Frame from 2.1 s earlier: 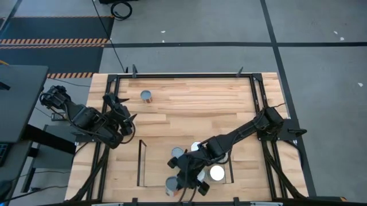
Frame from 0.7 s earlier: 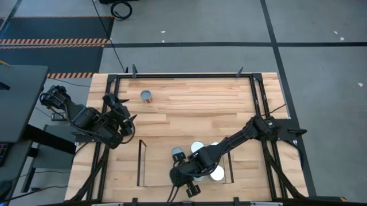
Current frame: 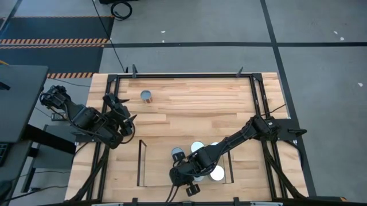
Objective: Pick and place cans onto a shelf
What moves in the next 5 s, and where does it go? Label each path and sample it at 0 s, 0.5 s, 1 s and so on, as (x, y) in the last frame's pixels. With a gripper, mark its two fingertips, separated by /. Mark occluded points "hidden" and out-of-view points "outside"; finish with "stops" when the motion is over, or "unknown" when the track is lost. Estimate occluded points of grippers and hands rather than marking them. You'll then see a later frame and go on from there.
robot's left gripper: (130, 100)/(137, 115) (130, 101)/(137, 115) (130, 101)/(137, 115) (130, 101)/(137, 115) (130, 101)/(137, 115) (130, 101)/(137, 115) (122, 101)/(130, 114) (121, 112)/(130, 121) (125, 115)/(135, 121) (124, 120)/(133, 127) (125, 127)/(133, 134)
robot's right gripper: (179, 180)/(178, 177) (178, 180)/(177, 178) (177, 174)/(177, 173) (176, 171)/(175, 170) (173, 174)/(173, 172) (174, 176)/(174, 175) (176, 171)/(176, 169) (175, 166)/(175, 164) (179, 165)/(179, 163) (187, 157)/(187, 155) (188, 156)/(187, 154)

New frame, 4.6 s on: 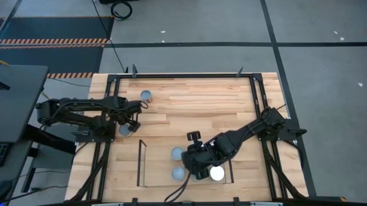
can with green and yellow label: (126, 130) (126, 131) (126, 131) (130, 128) (141, 120) hidden hidden hidden hidden hidden hidden
robot's left gripper: (124, 122)/(134, 128) (125, 127)/(133, 134) (124, 130)/(133, 137) (125, 127)/(132, 134) (130, 108)/(135, 118) (150, 121)/(151, 133) (157, 130)/(157, 142) (158, 142)/(158, 153) (160, 148)/(159, 160) (159, 149)/(158, 163) (161, 146)/(159, 161)
robot's right gripper: (188, 156)/(187, 154) (188, 156)/(187, 154) (187, 155)/(187, 153) (190, 155)/(190, 153) (206, 149)/(205, 147) (214, 150)/(213, 148) (213, 147)/(213, 145) (219, 151)/(219, 150) (223, 148)/(223, 148) stops

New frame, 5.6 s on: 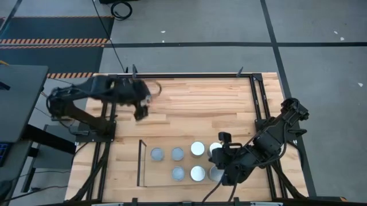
robot's left gripper: (144, 94)/(150, 107) (140, 88)/(148, 96) (140, 92)/(149, 100) (144, 94)/(153, 101) (147, 95)/(154, 102) (152, 102)/(154, 104) (150, 105)/(150, 105) (158, 126)/(158, 127) (161, 155)/(161, 155) (159, 173)/(159, 173) (161, 183)/(161, 184)

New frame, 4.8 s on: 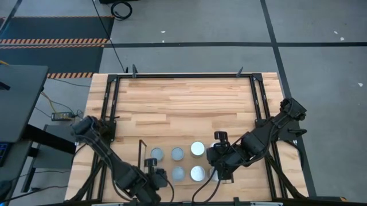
robot's left gripper: (161, 182)/(161, 182) (161, 179)/(161, 180) (160, 179)/(160, 181) (159, 178)/(159, 183) (167, 175)/(167, 180) (184, 172)/(184, 173) (183, 154)/(183, 155) (178, 129)/(178, 129) (148, 104)/(148, 105) (141, 106)/(141, 106) (143, 116)/(143, 116)
robot's right gripper: (210, 156)/(210, 156) (214, 165)/(214, 165) (214, 170)/(214, 169) (213, 172)/(213, 171) (213, 172)/(213, 171) (217, 178)/(217, 177) (213, 172)/(213, 172) (207, 135)/(207, 135) (219, 124)/(219, 123) (223, 115)/(223, 114) (227, 119)/(227, 118)

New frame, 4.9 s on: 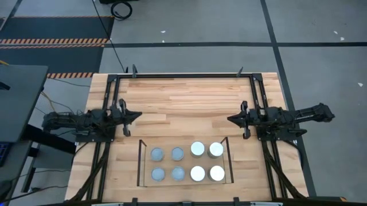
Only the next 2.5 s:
robot's left gripper: (142, 113)/(142, 113) (144, 123)/(144, 123) (145, 126)/(145, 126) stops

